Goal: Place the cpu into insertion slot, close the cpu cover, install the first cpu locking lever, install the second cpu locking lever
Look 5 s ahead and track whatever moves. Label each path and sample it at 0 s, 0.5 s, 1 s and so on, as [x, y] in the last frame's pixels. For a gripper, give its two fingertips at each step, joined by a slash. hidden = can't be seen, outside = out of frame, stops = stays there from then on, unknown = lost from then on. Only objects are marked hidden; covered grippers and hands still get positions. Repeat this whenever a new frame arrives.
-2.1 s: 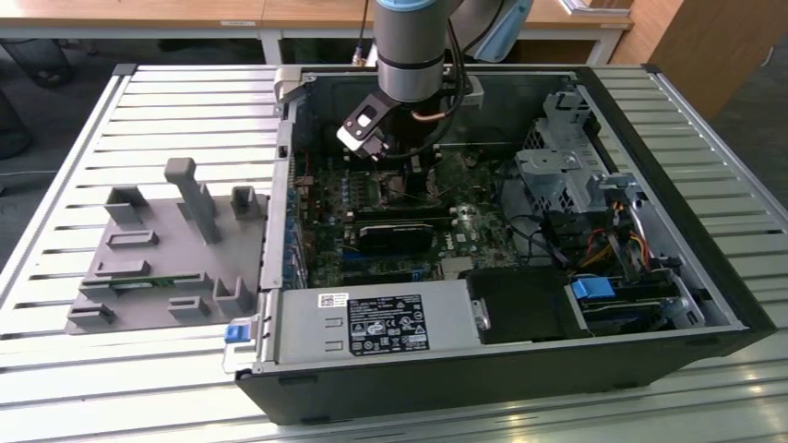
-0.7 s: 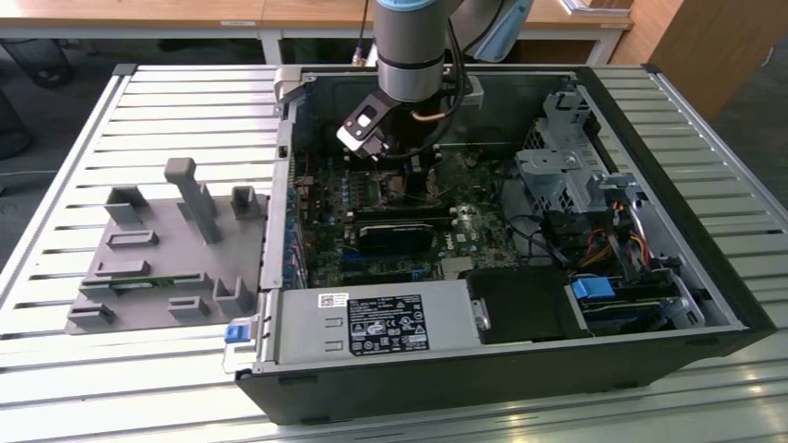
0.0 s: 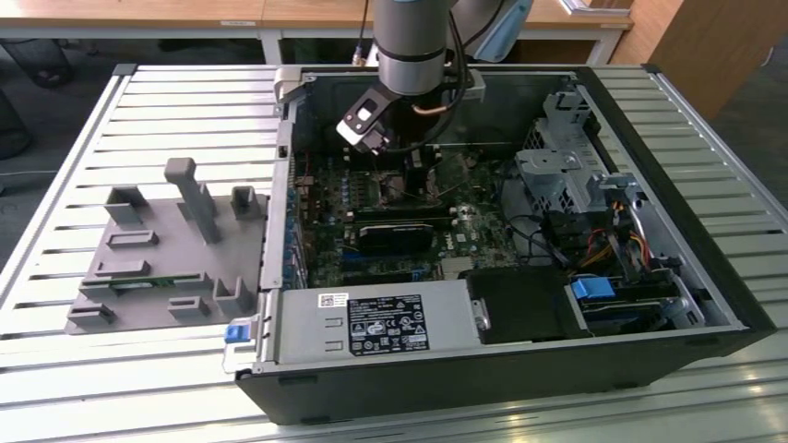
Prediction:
gripper: [416, 216]/[409, 190] [415, 210]/[411, 194] [414, 205]/[412, 198] [413, 201]/[413, 201] [413, 201]/[413, 201] [413, 200]/[413, 200] [413, 200]/[413, 200] [413, 199]/[413, 199] [413, 198]/[413, 197] stops

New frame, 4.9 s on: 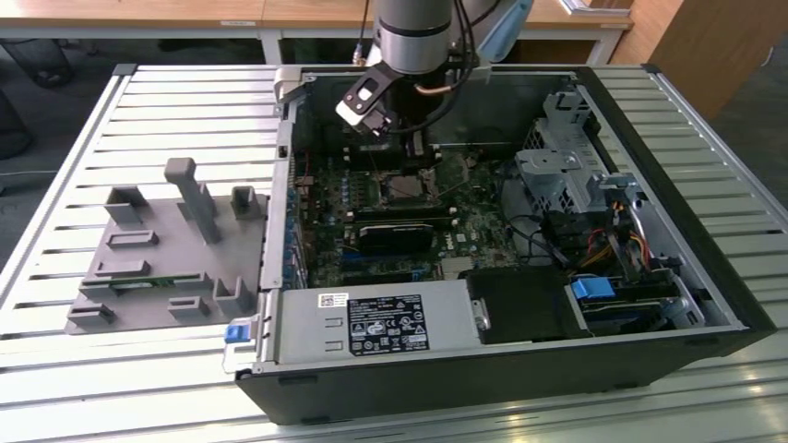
gripper: [413, 192]/[413, 192] [414, 188]/[414, 188] [414, 184]/[414, 184] [414, 179]/[414, 179] [414, 177]/[414, 177] [415, 181]/[415, 181] [419, 184]/[419, 184] [443, 182]/[443, 182] [446, 181]/[446, 181] [451, 180]/[451, 179] [458, 179]/[458, 179]

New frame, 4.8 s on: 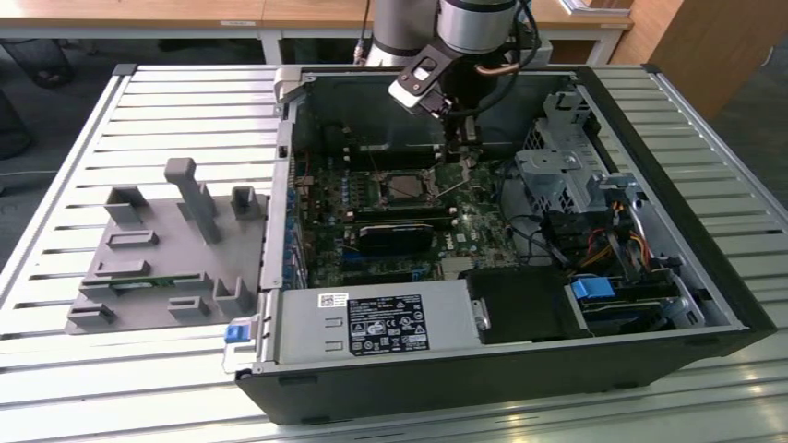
gripper: [455, 179]/[455, 179] [461, 179]/[461, 178] [465, 178]/[465, 178] [469, 178]/[469, 177] [472, 177]/[472, 176] [476, 176]/[475, 176] [478, 176]/[478, 176] [479, 176]/[479, 176] stops

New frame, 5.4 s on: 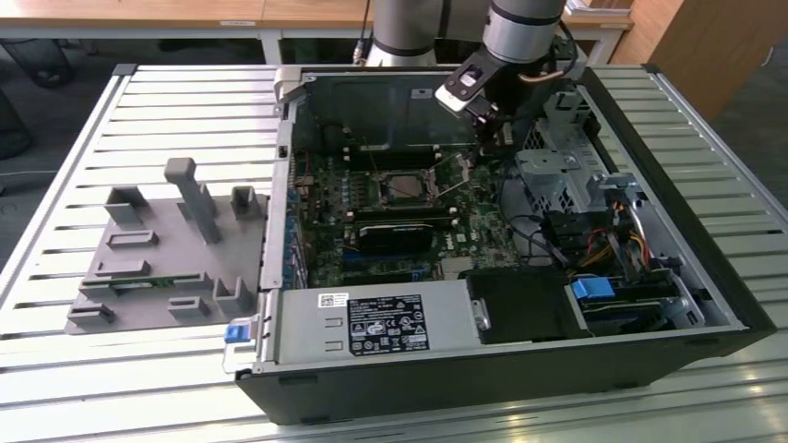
metal cpu cover frame: [451, 174] [451, 174] [450, 173] [448, 173] [447, 172] [445, 171] [443, 171] [440, 170] [438, 169] stops
gripper: [486, 178]/[486, 178] [486, 180]/[485, 180] [485, 182]/[484, 182] [481, 183]/[481, 182] [476, 183]/[476, 183] [469, 184]/[469, 183] [465, 184]/[465, 184] [460, 185]/[460, 184] [456, 185]/[456, 185] [452, 185]/[452, 185] [450, 186]/[449, 186]

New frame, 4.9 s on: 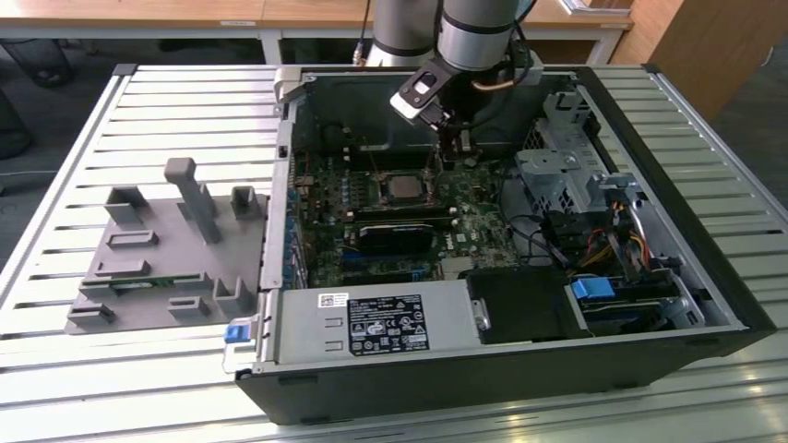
metal cpu cover frame: [433, 169] [433, 169] [431, 169] [427, 169] [424, 169] [420, 170] [417, 170] [414, 173] [411, 176] [408, 179] [405, 181]
gripper: [450, 186]/[450, 186] [449, 186]/[449, 186] [447, 186]/[447, 186] [444, 187]/[444, 187] [440, 188]/[439, 188] [433, 189]/[433, 189] [427, 191]/[427, 190] [422, 191]/[422, 191] [418, 191]/[418, 191] stops

